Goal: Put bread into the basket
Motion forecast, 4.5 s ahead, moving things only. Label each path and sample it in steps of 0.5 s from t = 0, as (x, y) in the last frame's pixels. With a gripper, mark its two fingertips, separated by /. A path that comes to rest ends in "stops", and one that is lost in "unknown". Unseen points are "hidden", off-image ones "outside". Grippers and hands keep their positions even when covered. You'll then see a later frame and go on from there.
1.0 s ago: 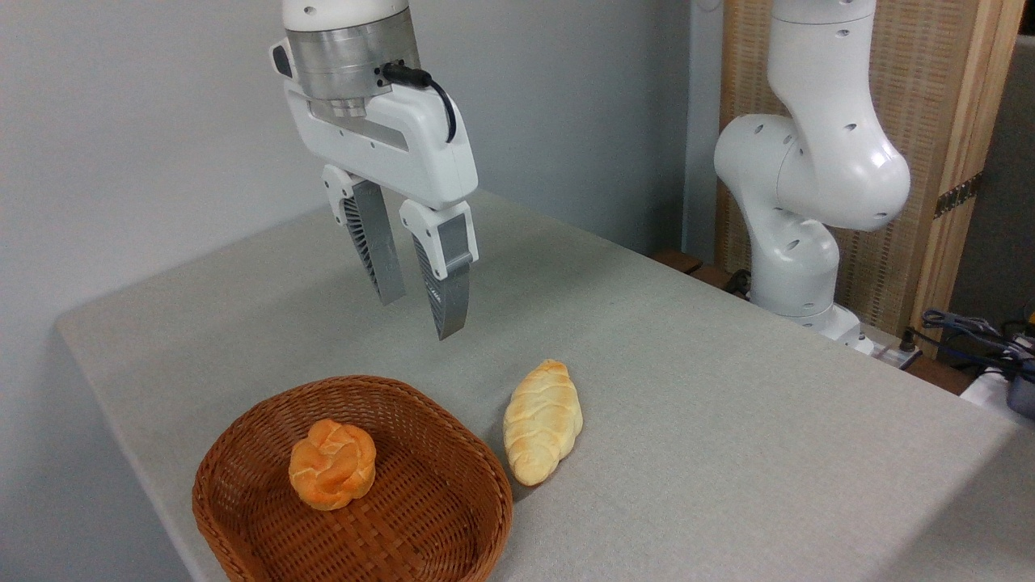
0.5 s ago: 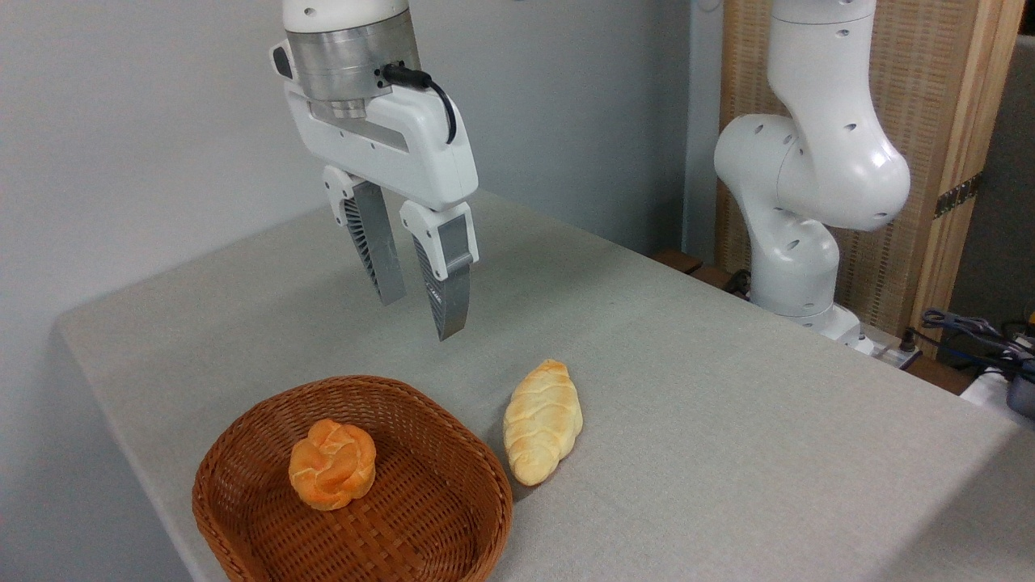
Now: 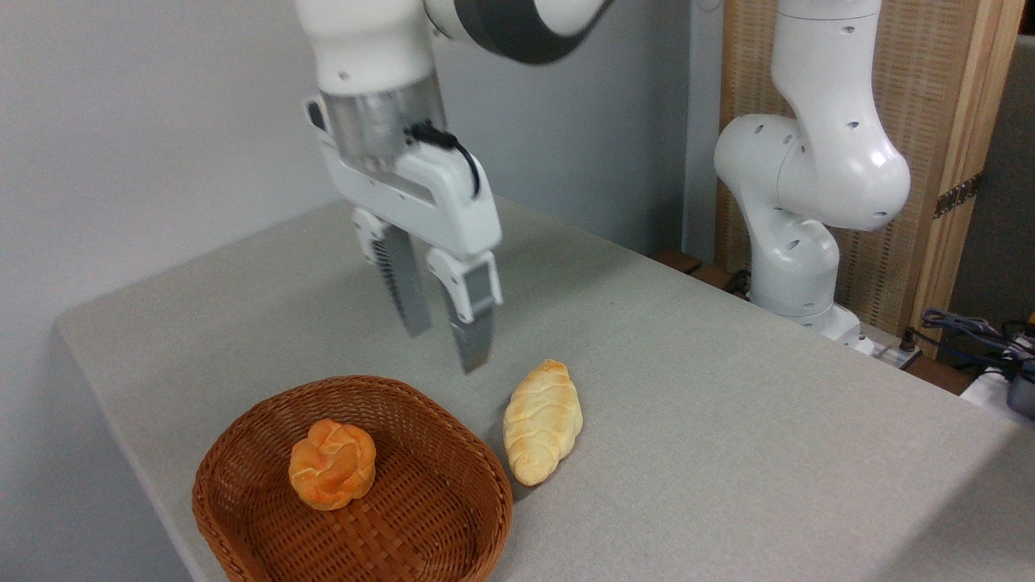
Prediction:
long pale bread loaf: (542, 422) (542, 422) (537, 421) (536, 422) (524, 422) (461, 425) (397, 427) (372, 459) (398, 521) (398, 521)
robot gripper: (420, 333)/(475, 369) (527, 385)/(585, 406) (517, 415)/(575, 435) (520, 413)/(567, 433) (512, 409)/(551, 432) (450, 408)/(490, 434) (388, 406)/(429, 437) (348, 395)/(395, 432) (350, 360)/(407, 404) (391, 290)/(447, 329)

